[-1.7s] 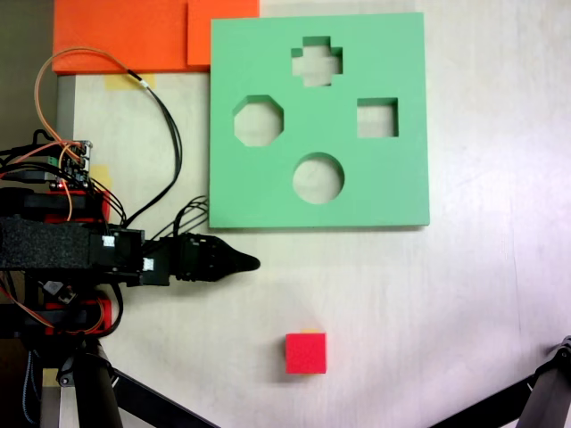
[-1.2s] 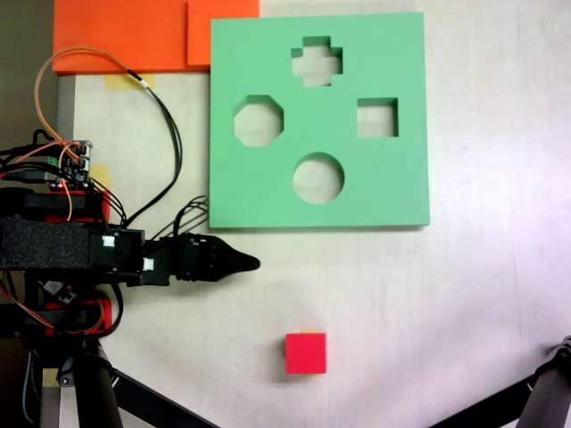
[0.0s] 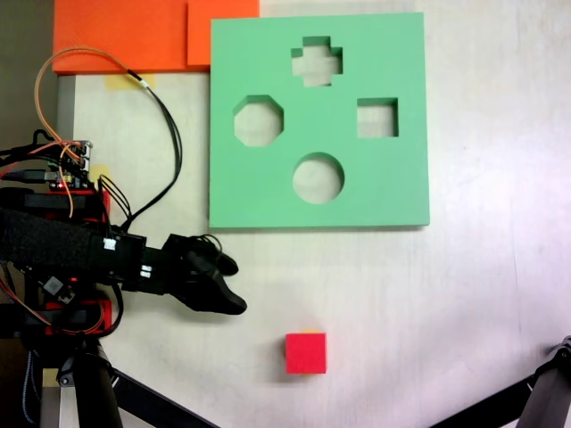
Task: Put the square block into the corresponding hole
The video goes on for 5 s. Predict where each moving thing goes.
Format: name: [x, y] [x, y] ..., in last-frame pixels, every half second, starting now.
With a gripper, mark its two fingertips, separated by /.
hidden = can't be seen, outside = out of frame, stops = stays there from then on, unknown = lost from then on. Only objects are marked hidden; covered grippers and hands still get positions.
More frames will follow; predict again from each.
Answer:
red square block: [306, 353] [306, 353] [306, 353] [306, 353] [306, 353] [306, 351] [305, 349] [305, 346] [306, 338] [308, 309] [346, 168]
gripper: [249, 292]/[218, 272] [246, 315]/[222, 283] [282, 372]/[232, 302] [322, 403]/[260, 320] [333, 391]/[266, 311] [335, 372]/[269, 300] [317, 373]/[264, 309] [309, 354]/[274, 312] [291, 346]/[265, 313] [295, 317]/[262, 283] [343, 190]/[300, 173]

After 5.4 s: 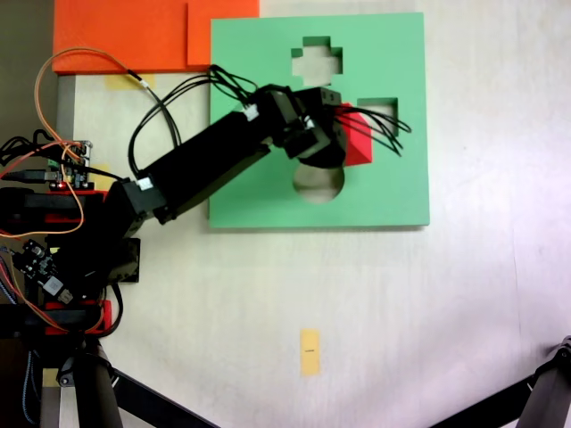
red square block: [349, 136] [368, 121] [372, 113] [375, 111] [377, 111] stops
gripper: [349, 156]/[305, 144] [371, 139]/[328, 128] [376, 129]/[334, 118] [379, 124]/[338, 115] [381, 126]/[340, 117] [385, 131]/[345, 121] [407, 132]/[365, 121] [440, 125]/[344, 105] [375, 140]/[278, 135] [329, 259]/[279, 246] [270, 276]/[238, 269]

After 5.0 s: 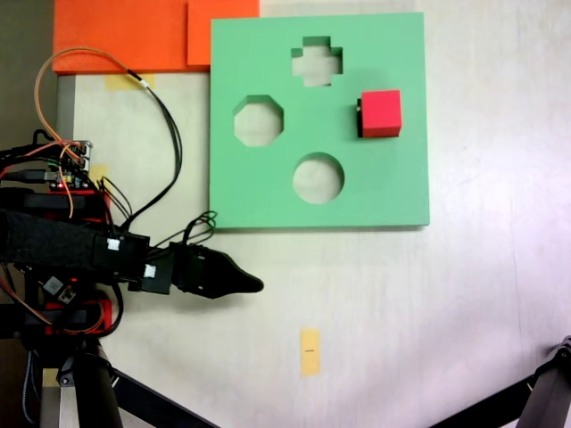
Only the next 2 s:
gripper: [270, 276]/[238, 269] [259, 272]/[225, 267] [256, 267]/[220, 264] stops

